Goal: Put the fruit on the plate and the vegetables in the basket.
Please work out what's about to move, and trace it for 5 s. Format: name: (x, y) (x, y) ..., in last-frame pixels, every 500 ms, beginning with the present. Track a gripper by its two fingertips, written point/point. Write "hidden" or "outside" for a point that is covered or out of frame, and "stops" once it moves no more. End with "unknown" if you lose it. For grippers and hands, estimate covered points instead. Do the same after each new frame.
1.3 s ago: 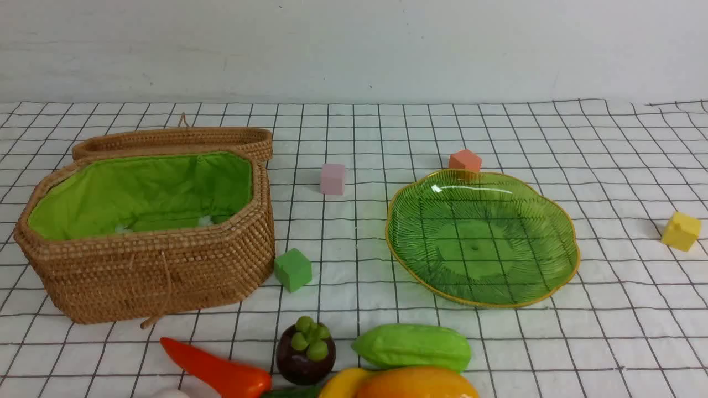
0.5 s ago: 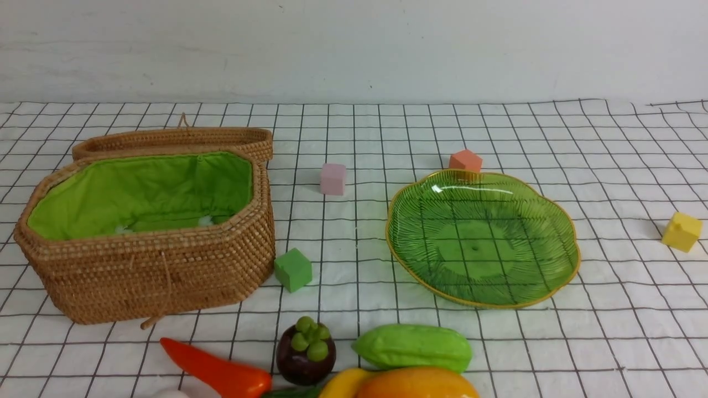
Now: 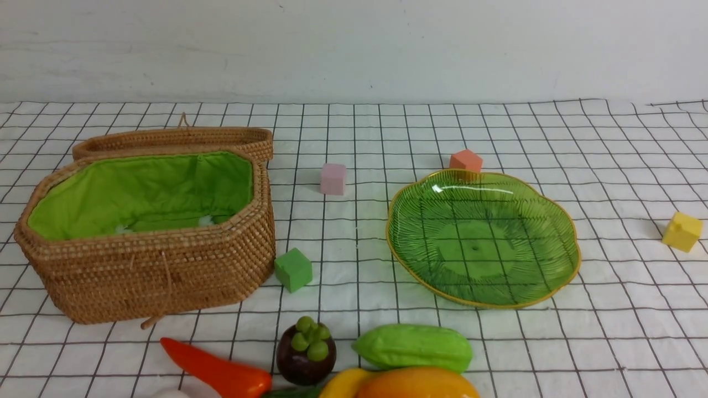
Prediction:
orange mango: (416, 389) (416, 389) (416, 389) (416, 389) (416, 389) (416, 392) (416, 396) (443, 298) (459, 223) (457, 232) (457, 232)
robot's right gripper: outside outside (648, 191)/(673, 180) outside/(478, 365) outside/(441, 378) outside/(423, 374) outside/(418, 393) (444, 381)/(446, 327) (450, 230)/(483, 211) (449, 237)/(488, 215) (419, 331)/(422, 278)

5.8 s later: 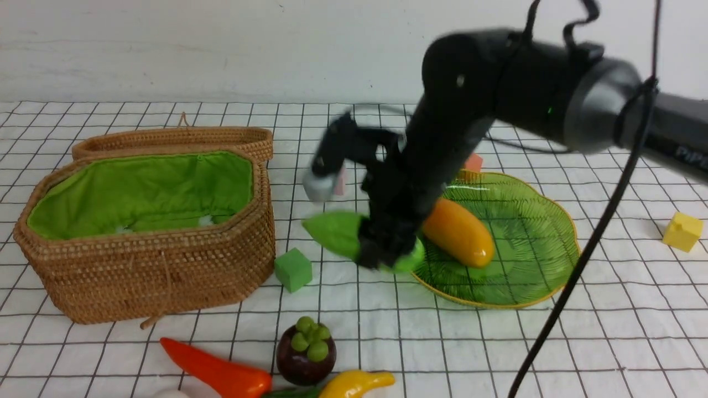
green gourd: (364, 240) (166, 94) (165, 161) (164, 229) stops
purple mangosteen: (305, 353) (305, 353) (305, 353) (305, 353) (305, 353) (316, 332) (476, 197) (518, 227) (533, 225) (530, 223) (528, 222)
robot's right gripper: (367, 268)/(374, 234) (157, 129)/(186, 105) (146, 164)/(189, 129) (234, 268)/(254, 218) (287, 344)/(324, 308) (296, 345)/(330, 315) (460, 203)/(497, 187) (496, 214)/(543, 209) (394, 326)/(446, 307) outside outside

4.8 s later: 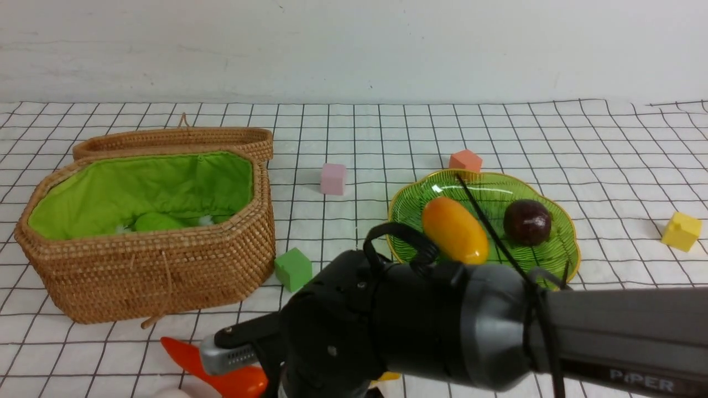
orange mango: (455, 232) (455, 232) (455, 232) (455, 232) (455, 232) (445, 232) (441, 234) stops
yellow banana: (343, 394) hidden hidden hidden (522, 221) (504, 232) (492, 242) stops
robot's right gripper: outside outside outside outside (502, 212)/(528, 206) (487, 237)/(515, 235) (540, 139)/(590, 130) (632, 259)/(632, 259) (689, 320)/(690, 320) outside outside

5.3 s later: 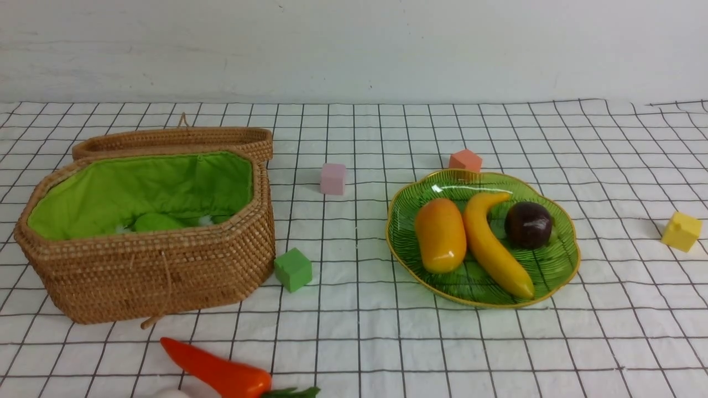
white radish: (169, 396) (169, 396) (169, 396) (169, 396) (169, 396) hidden hidden hidden (99, 176) (158, 178) (179, 197)
robot's left gripper: outside outside outside outside outside outside outside (73, 315)/(137, 280) (90, 191)/(114, 144) (117, 180)/(145, 130) (71, 246)/(133, 197)

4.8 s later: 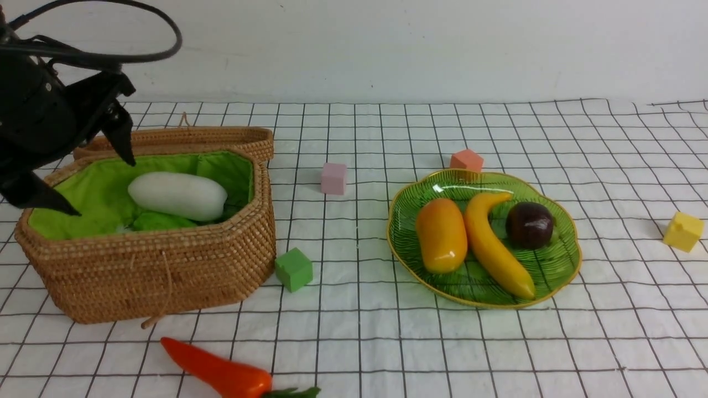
orange carrot: (229, 374) (229, 374) (229, 374) (234, 376) (178, 289) (131, 192) (178, 222) (180, 226) stops
robot's left gripper: (67, 205)/(123, 164) (161, 330)/(209, 278) (207, 384)/(248, 342) (226, 397)/(255, 371) (202, 315)/(228, 279) (111, 208)/(124, 174) (135, 190)/(160, 138) outside outside outside outside

